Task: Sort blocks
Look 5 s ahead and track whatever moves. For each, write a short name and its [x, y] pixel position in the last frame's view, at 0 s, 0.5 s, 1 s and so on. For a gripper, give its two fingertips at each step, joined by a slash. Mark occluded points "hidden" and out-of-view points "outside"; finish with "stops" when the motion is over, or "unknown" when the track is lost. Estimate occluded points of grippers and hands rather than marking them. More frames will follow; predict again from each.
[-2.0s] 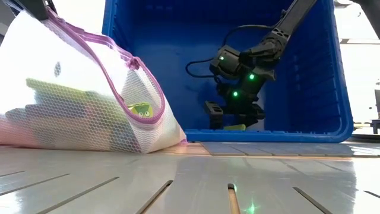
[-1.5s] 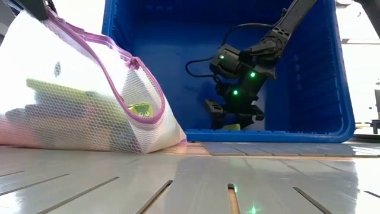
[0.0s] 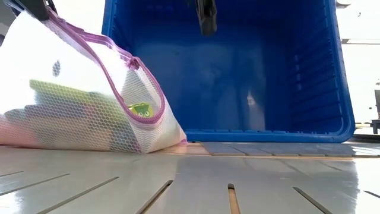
lime green block: hidden [112, 23] [99, 69] [89, 93] [87, 92] [84, 92] [80, 91] [79, 90] [78, 90] [77, 92] [83, 90]
robot's left gripper: [49, 19]/[48, 16] [49, 19]/[48, 16] [49, 19]/[48, 17] [49, 19]/[48, 16] [49, 19]/[48, 16] [49, 19]/[48, 16] [49, 19]/[48, 16] [49, 19]/[48, 16] [49, 19]/[48, 16] [44, 19]/[42, 16] [68, 23]/[66, 20]
robot's right gripper: outside [91, 29]/[96, 33] [92, 62]/[100, 67] [94, 38]/[105, 46] outside/[165, 7] [227, 27]/[225, 32] [243, 24]/[239, 30] [255, 19]/[248, 26] [261, 17]/[252, 25] outside/[240, 1] [157, 7]/[162, 15]

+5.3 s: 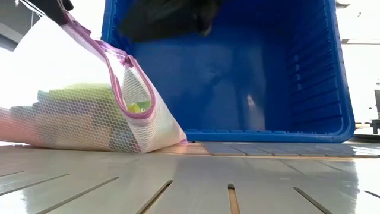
lime green block: [88, 89] [89, 89] [98, 87] [99, 87] [98, 85] [95, 83] [95, 83] [93, 80] [88, 66] [90, 61] [91, 61]
white mesh bag with purple zipper: [83, 94] [83, 93] [85, 88] [85, 88] [86, 86] [84, 84] [84, 83] [83, 81] [83, 74] stops
robot's left gripper: [70, 23]/[69, 21] [70, 23]/[68, 21] [72, 6]/[71, 5] [73, 6]/[73, 5] outside outside outside outside outside outside outside
robot's right gripper: [128, 42]/[137, 48] [89, 13]/[101, 20] [66, 15]/[76, 30] [72, 21]/[73, 22] [75, 20]/[75, 20] [108, 43]/[108, 43] [123, 59]/[123, 59] [104, 36]/[104, 36] [86, 17]/[92, 18] [75, 12]/[84, 17] [88, 22]/[94, 24]

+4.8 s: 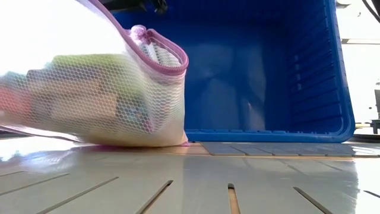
lime green block: [92, 59] [89, 64] [85, 59] [72, 52] [89, 55] [106, 58] hidden hidden hidden hidden hidden
white mesh bag with purple zipper: [85, 70] [82, 73] [80, 71] [76, 69] [80, 69] [83, 70] [84, 71] [85, 72] [82, 75] [78, 80] [74, 84]
robot's left gripper: outside outside outside outside outside outside outside outside [39, 7]/[39, 7] [41, 17]/[41, 17] [42, 13]/[42, 13]
robot's right gripper: [84, 18]/[93, 22] [96, 29]/[96, 29] [106, 17]/[106, 17] [154, 16]/[154, 16] outside/[142, 11] [145, 81]/[159, 80] [169, 46]/[170, 46] [166, 68]/[167, 68] [164, 70]/[171, 71] [139, 14]/[145, 27] outside

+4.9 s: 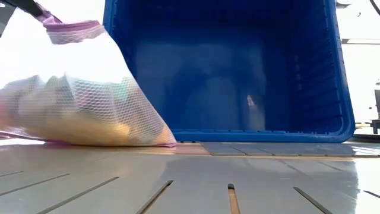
white mesh bag with purple zipper: [74, 84] [74, 84] [74, 85] [74, 86] [73, 93] [74, 88] [72, 85] [71, 82] [69, 80] stops
robot's left gripper: [41, 13]/[41, 13] [39, 12]/[39, 12] [29, 10]/[29, 10] [26, 3]/[26, 3] [24, 16]/[24, 16] [14, 14]/[14, 14] [15, 13]/[15, 13] [21, 5]/[21, 5] outside [20, 2]/[20, 2] outside
robot's right gripper: outside [67, 46]/[64, 35] [111, 87]/[111, 86] [127, 50]/[127, 50] [132, 87]/[132, 87] [99, 47]/[103, 48] [45, 17]/[53, 22] [39, 20]/[47, 26] [26, 8]/[33, 15] [55, 22]/[55, 22] [71, 42]/[71, 42]

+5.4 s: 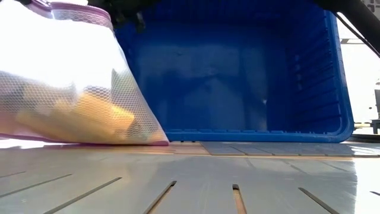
robot's left gripper: outside [27, 7]/[27, 7] [28, 6]/[28, 6] outside outside outside outside outside outside outside outside
robot's right gripper: [82, 38]/[82, 38] [123, 49]/[123, 49] [67, 13]/[67, 13] [56, 15]/[64, 14] [38, 9]/[44, 3] [37, 6]/[42, 3] outside outside outside outside outside

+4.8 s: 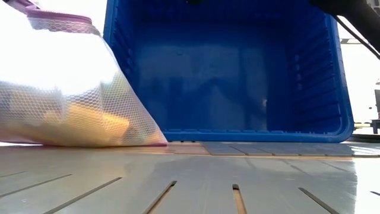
white mesh bag with purple zipper: [64, 81] [66, 82] [68, 83] [69, 83] [69, 83] [64, 85] [59, 87] [54, 88] [53, 88] [57, 91] [59, 93]
robot's left gripper: outside [2, 3]/outside [35, 10]/[26, 3] [42, 21]/[41, 21] [25, 6]/[25, 6] [5, 11]/[5, 11] outside outside outside outside outside
robot's right gripper: outside outside outside outside [83, 32]/[83, 32] [91, 51]/[91, 51] [122, 55]/[122, 55] [116, 39]/[116, 39] [77, 25]/[96, 35] [124, 79]/[139, 77] [147, 55]/[148, 55]

